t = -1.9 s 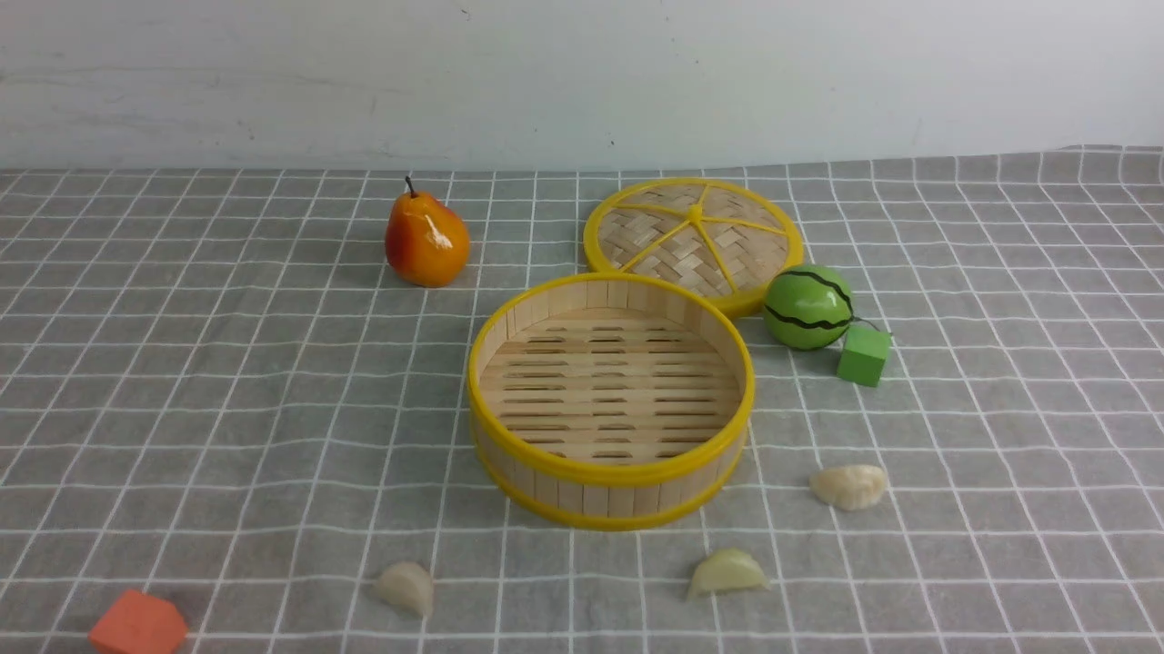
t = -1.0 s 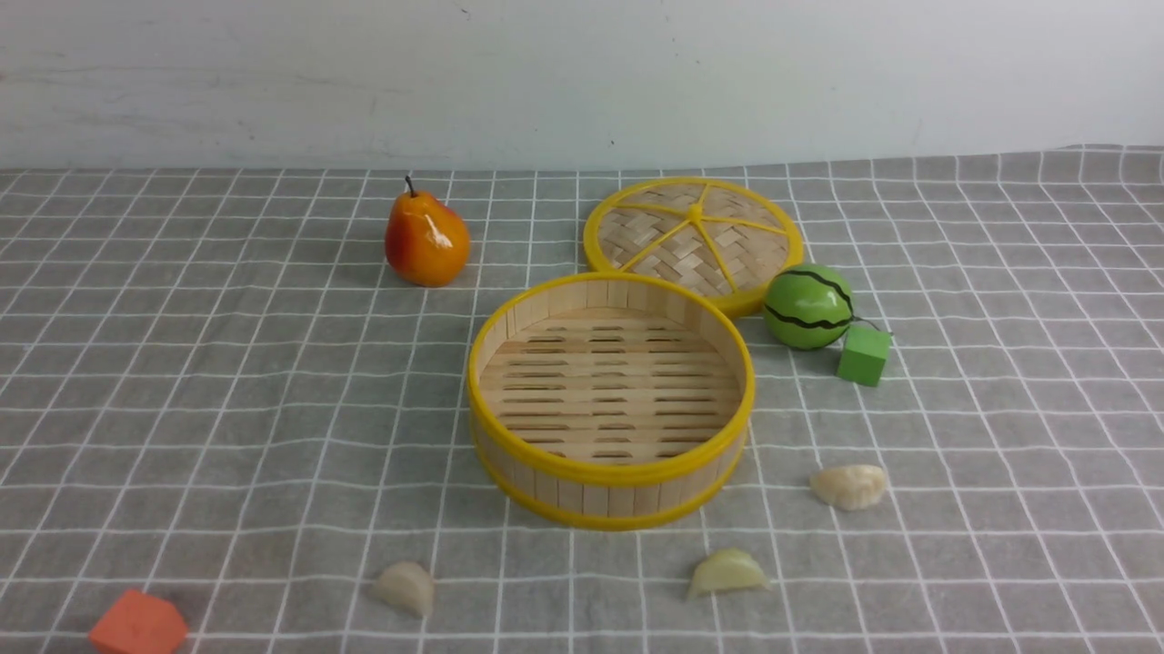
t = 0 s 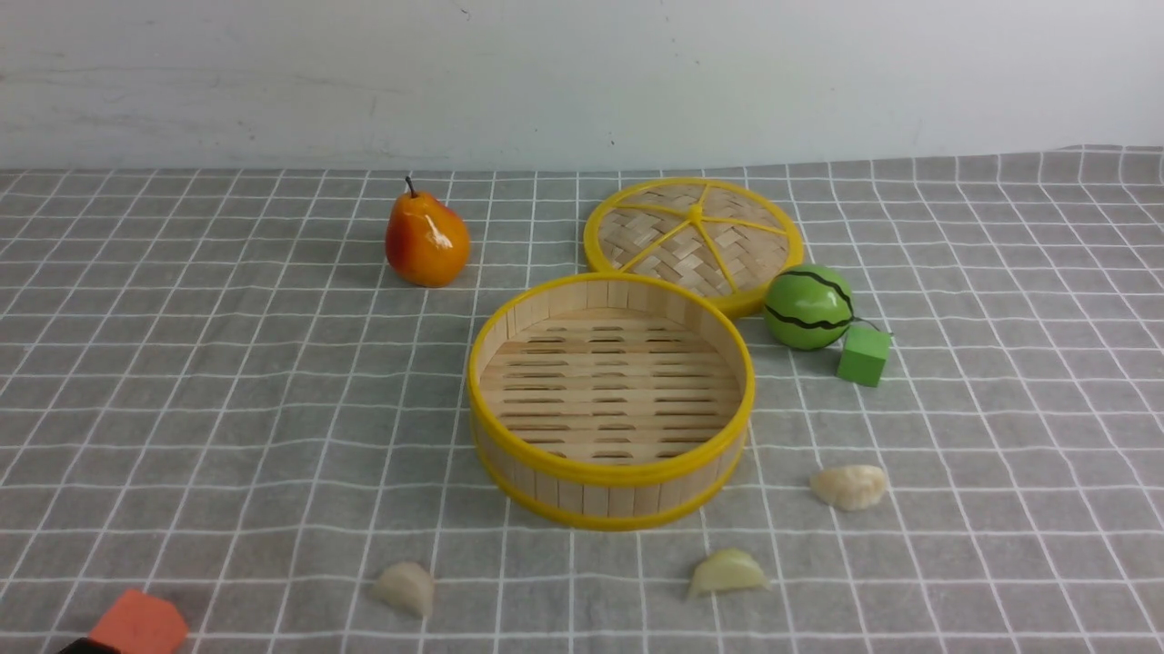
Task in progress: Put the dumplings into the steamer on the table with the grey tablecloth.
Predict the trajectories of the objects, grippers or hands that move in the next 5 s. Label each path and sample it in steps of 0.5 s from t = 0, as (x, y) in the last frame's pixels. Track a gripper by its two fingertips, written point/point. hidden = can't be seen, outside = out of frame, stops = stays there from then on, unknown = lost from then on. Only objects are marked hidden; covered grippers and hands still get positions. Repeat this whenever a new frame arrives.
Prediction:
pinkish white dumpling: (406, 587) (406, 587) (406, 587) (406, 587) (406, 587) (408, 563) (411, 540) (413, 521) (413, 521) (410, 520) (499, 381)
robot's left gripper: outside (64, 617)/(73, 599) (71, 556)/(71, 556) (314, 581)/(366, 594) (376, 560)/(460, 584) (398, 571)/(446, 585) (444, 456)/(444, 456) (427, 428)/(427, 428) (409, 468)/(452, 510) (413, 514)/(438, 537) (465, 359)/(486, 368)
robot's right gripper: outside outside (1080, 497)/(1081, 497) (960, 586)/(961, 585) stops

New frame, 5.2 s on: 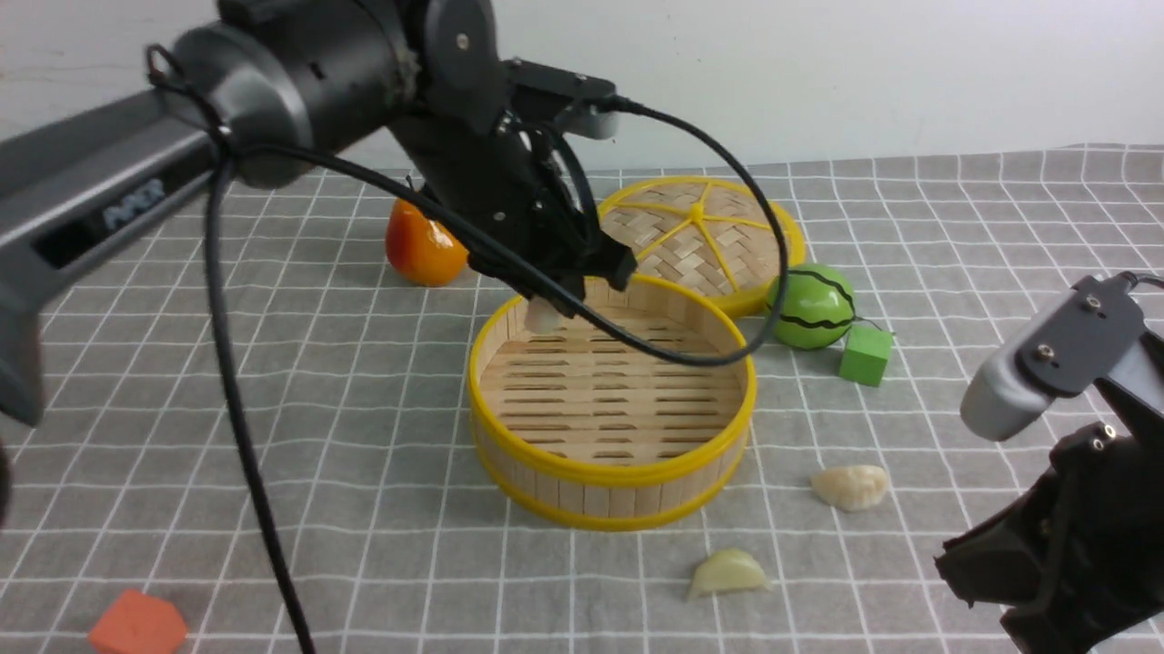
pinkish white dumpling: (544, 312) (556, 373) (597, 394) (617, 411) (617, 411) (617, 411) (617, 411) hidden (617, 411) (617, 411) hidden
pale green dumpling: (729, 574) (729, 574) (729, 574) (734, 571) (768, 549) (680, 629) hidden hidden hidden hidden (646, 452)
robot's left gripper: (551, 302)/(573, 310) (548, 361)/(575, 372) (485, 271)/(548, 290) (351, 239)/(351, 239) (114, 508)/(114, 508) (33, 527)/(33, 527) (36, 547)/(36, 547) (37, 546)/(37, 546) (35, 561)/(36, 561) (28, 580)/(31, 581) (21, 591)/(26, 593)
robot's right gripper: (949, 575)/(957, 565) (942, 588)/(952, 578) (810, 554)/(838, 507) (704, 587)/(723, 538) (731, 582)/(740, 560) (640, 326)/(641, 324) (665, 358)/(675, 352) (660, 624)/(661, 623) outside outside (614, 460)/(639, 430)

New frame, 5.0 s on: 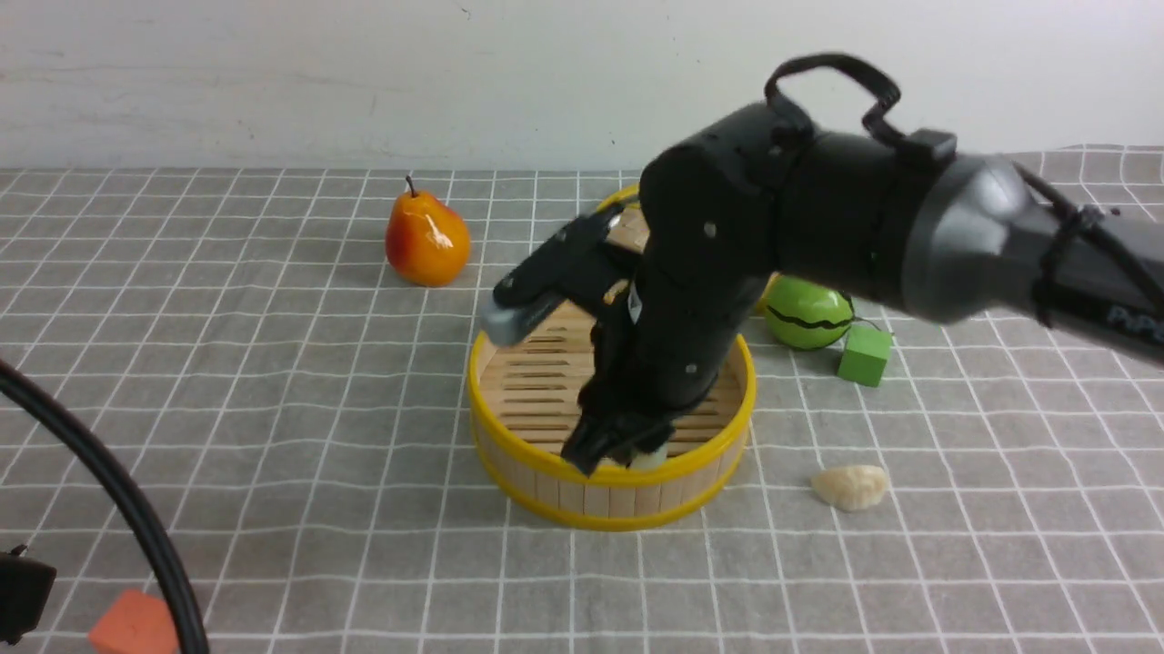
pale green dumpling: (646, 452) (674, 380) (688, 367) (683, 368) stops
cream pleated dumpling: (849, 485) (849, 485) (849, 485) (852, 485) (857, 478) (866, 463) (657, 368) (603, 365) stops
robot's left gripper: (21, 591)/(26, 593) (21, 590)/(27, 592) (22, 587)/(29, 590) (25, 586)/(36, 590) (49, 603)/(62, 608) (46, 609)/(62, 615) (58, 583)/(76, 590) (53, 612)/(72, 621) outside outside outside
robot's right gripper: (614, 460)/(639, 430) (653, 361)/(682, 349) (712, 289)/(772, 258) (826, 503)/(859, 453) (835, 511)/(857, 458) (838, 470)/(850, 444) (593, 347)/(618, 331) (587, 368)/(626, 349) (685, 283)/(701, 274) (911, 295)/(911, 295) (1050, 370)/(1052, 369)

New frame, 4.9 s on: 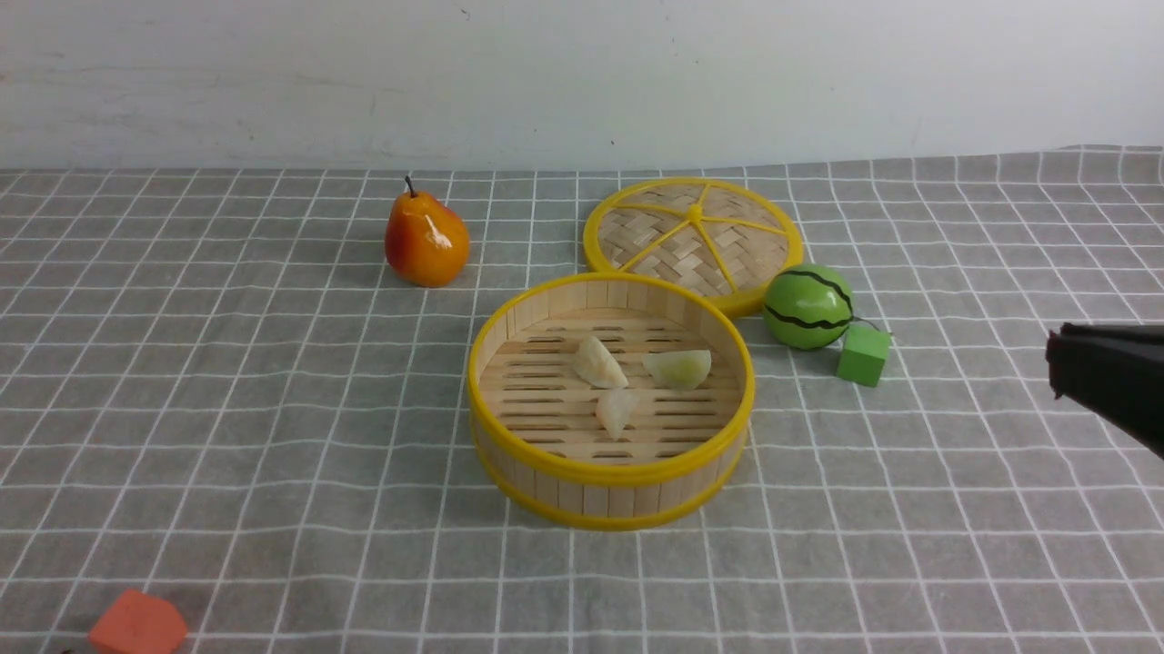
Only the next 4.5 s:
robot's left gripper: outside outside outside outside outside outside (68, 596)/(68, 596) outside outside outside
robot's right gripper: (1052, 353)/(1054, 352) (1044, 387)/(1044, 387) outside outside outside outside stops

